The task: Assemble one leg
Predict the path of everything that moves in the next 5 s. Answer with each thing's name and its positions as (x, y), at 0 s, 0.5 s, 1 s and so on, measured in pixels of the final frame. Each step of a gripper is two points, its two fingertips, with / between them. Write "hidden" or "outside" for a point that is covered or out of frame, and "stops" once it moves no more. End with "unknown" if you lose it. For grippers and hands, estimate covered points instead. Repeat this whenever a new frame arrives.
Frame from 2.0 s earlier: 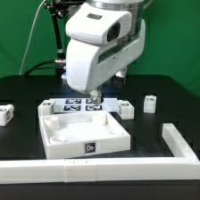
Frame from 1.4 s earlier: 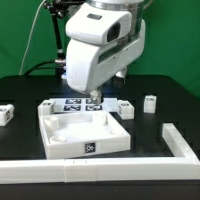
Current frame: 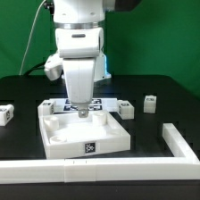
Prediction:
white square tabletop: (83, 134) (83, 134) (83, 134) (83, 134) (80, 134) (77, 135) (76, 135) (94, 137) (112, 140) (124, 144) (128, 145)
gripper: (84, 115)/(85, 101) (83, 118)/(80, 106) (84, 117)/(80, 106) (79, 123)/(77, 111) (77, 126)/(76, 115) (76, 121)/(76, 119) (76, 121)/(76, 120) (90, 122)/(90, 121) (116, 126)/(116, 124) (126, 129)/(126, 128) (125, 131)/(125, 129)

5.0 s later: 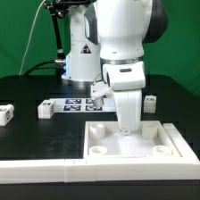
gripper: (125, 131)/(125, 129) (126, 136)/(123, 125) (126, 135)/(123, 122) (125, 112)/(125, 101) (119, 112)/(130, 102) (115, 108)/(139, 102) (123, 104)/(149, 103) (130, 102)/(156, 101) (136, 99)/(161, 99) (137, 97)/(162, 97) (135, 97)/(160, 98)

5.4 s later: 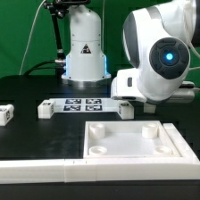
white table leg with tags: (150, 104) (149, 104) (147, 104) (147, 101) (148, 93) (148, 92) (150, 91) (152, 87) (153, 89) (154, 90) (155, 94)
gripper: (136, 100)/(160, 101) (135, 101)/(158, 102) (139, 101)/(153, 102) (141, 101)/(151, 102) (141, 94)/(152, 95) (144, 86)/(155, 86) (141, 93)/(152, 93) (144, 87)/(156, 86) (146, 90)/(158, 88) (145, 91)/(158, 89) (147, 95)/(161, 93)

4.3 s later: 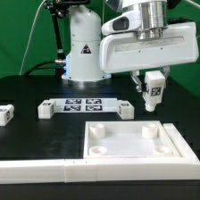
white table leg with tags: (154, 90) (153, 90) (161, 106) (164, 110) (165, 117) (167, 127) (167, 130) (165, 131) stops
gripper: (145, 90)/(158, 88) (143, 91)/(157, 90) (152, 107)/(167, 105) (153, 111)/(168, 108) (152, 121)/(167, 118) (156, 129)/(171, 126) (156, 132)/(171, 129) (149, 133)/(178, 128) (147, 134)/(180, 128) (142, 117)/(177, 111) (143, 119)/(176, 111)

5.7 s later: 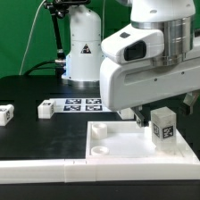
white table leg with tags: (164, 131) (165, 131) (165, 131) (165, 131) (165, 131) (166, 131) (167, 131) (167, 131) (167, 131) (169, 131) (167, 131)
gripper: (147, 125)/(181, 115) (155, 124)/(172, 119) (156, 124)/(172, 120) (157, 121)/(174, 122) (162, 119)/(173, 125) (161, 117)/(177, 126) (155, 119)/(190, 126) (153, 123)/(193, 121) (155, 126)/(191, 118) (162, 125)/(179, 121) (158, 124)/(176, 123)

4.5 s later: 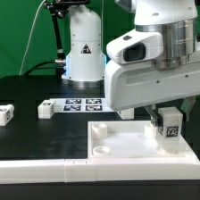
white table leg with tags: (169, 131) (167, 131) (165, 132) (167, 131) (168, 131) (168, 131) (168, 131) (165, 131) (166, 132) stops
gripper: (162, 125)/(179, 121) (158, 124)/(176, 123) (158, 124)/(174, 127) (166, 122)/(177, 128) (156, 122)/(189, 128) (151, 124)/(191, 122) (147, 127)/(183, 120) (158, 126)/(173, 123) (157, 125)/(174, 124) (157, 124)/(172, 127) (160, 123)/(170, 128)

